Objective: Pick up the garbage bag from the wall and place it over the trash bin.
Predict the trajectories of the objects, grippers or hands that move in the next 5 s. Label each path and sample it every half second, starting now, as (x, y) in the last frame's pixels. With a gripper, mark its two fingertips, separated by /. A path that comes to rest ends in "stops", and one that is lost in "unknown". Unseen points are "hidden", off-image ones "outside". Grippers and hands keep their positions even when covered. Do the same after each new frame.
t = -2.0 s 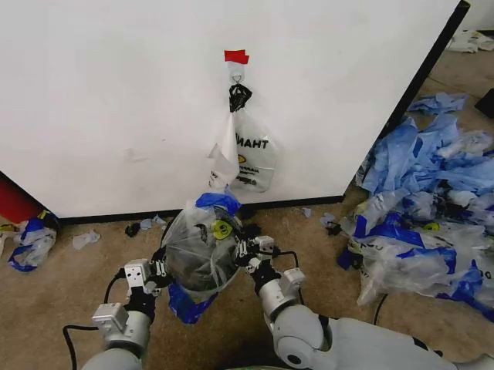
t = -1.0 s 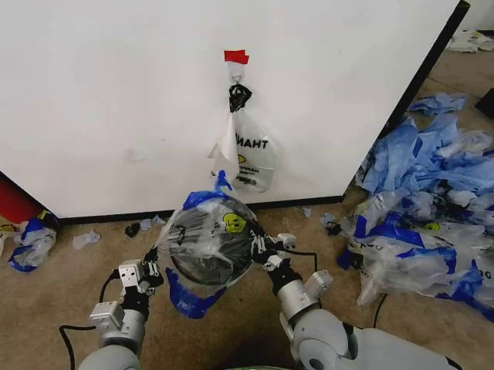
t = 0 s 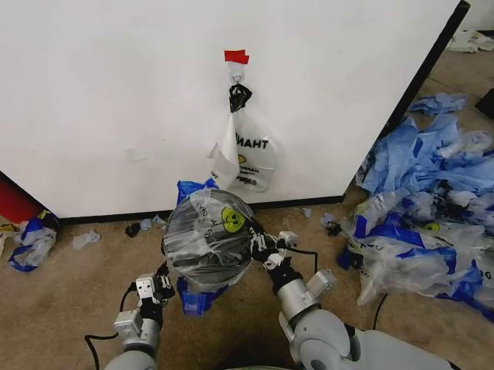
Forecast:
translucent plastic bag with blue handles: (208, 241) (206, 241) (205, 243) (207, 243) (212, 241) (217, 239) (215, 239) (203, 244) (190, 249) (182, 255) (179, 263)
round black trash bin: (209, 239) (207, 240) (205, 242) (207, 242) (213, 240) (218, 238) (216, 239) (204, 245) (192, 250) (183, 257) (181, 265)
robot's left gripper: (166, 262)/(166, 262) (166, 265)/(166, 265) (165, 271)/(165, 271) (165, 276)/(166, 276) (149, 273)/(161, 271) (117, 280)/(149, 271) (140, 223)/(164, 219) (182, 233)/(185, 232) (179, 242)/(179, 242) (180, 245)/(181, 245) (181, 249)/(181, 249)
robot's right gripper: (251, 219)/(251, 219) (248, 220)/(248, 220) (247, 223)/(246, 223) (248, 224)/(248, 224) (253, 223)/(253, 223) (260, 219)/(259, 219) (260, 220)/(260, 220) (236, 222)/(236, 222) (221, 226)/(221, 226) (220, 230)/(220, 230) (212, 238)/(212, 238)

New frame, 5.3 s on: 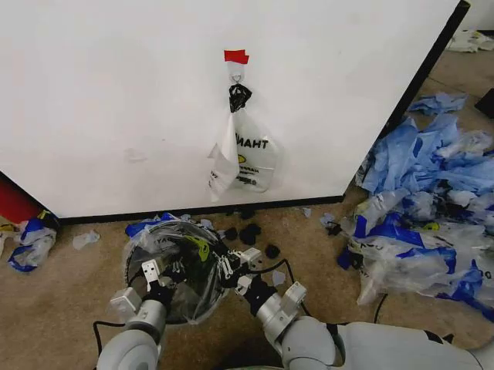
translucent plastic bag with blue handles: (177, 268) (178, 272) (178, 276) (180, 275) (181, 275) (181, 272) (177, 275) (171, 284) (172, 284) (176, 283) (179, 281)
round black trash bin: (179, 271) (181, 274) (182, 277) (184, 277) (185, 276) (185, 273) (181, 275) (177, 283) (177, 283) (180, 282) (183, 280)
robot's left gripper: (183, 251)/(183, 251) (189, 253)/(189, 253) (197, 258)/(197, 258) (199, 259)/(199, 259) (198, 258)/(198, 258) (198, 256)/(198, 256) (208, 254)/(208, 254) (213, 255)/(213, 254) stops
robot's right gripper: (211, 240)/(211, 240) (213, 248)/(212, 248) (213, 248)/(212, 249) (213, 250)/(212, 250) (214, 250)/(213, 251) (217, 244)/(217, 244) (209, 249)/(209, 249) (204, 254)/(204, 254) (207, 253)/(207, 254) (209, 253)/(209, 253) (213, 251)/(212, 251)

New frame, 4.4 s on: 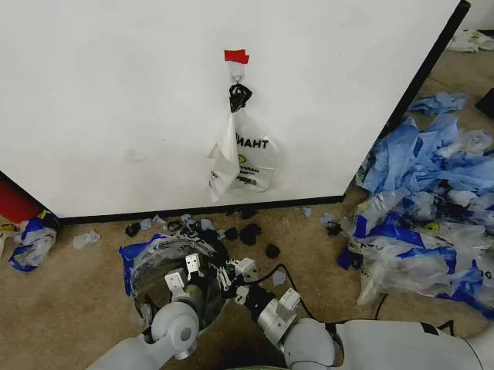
translucent plastic bag with blue handles: (175, 283) (178, 281) (182, 279) (187, 272) (194, 261) (198, 260) (199, 266) (197, 259) (195, 253) stops
round black trash bin: (180, 282) (183, 280) (186, 278) (190, 271) (196, 261) (200, 259) (200, 263) (201, 260) stops
robot's left gripper: (215, 257)/(216, 257) (217, 256)/(217, 256) (210, 256)/(210, 256) (200, 258)/(200, 258) (193, 240)/(193, 240) (193, 237)/(193, 237) (191, 240)/(191, 240) (191, 241)/(191, 241) (190, 241)/(190, 241) (180, 224)/(180, 224) (146, 202)/(153, 202)
robot's right gripper: (209, 253)/(208, 253) (212, 252)/(212, 252) (213, 247)/(213, 247) (218, 242)/(218, 242) (230, 227)/(229, 227) (235, 239)/(235, 239) (236, 251)/(235, 251) (241, 253)/(232, 253) (246, 248)/(222, 250) (257, 227)/(232, 232) (354, 149)/(324, 156)

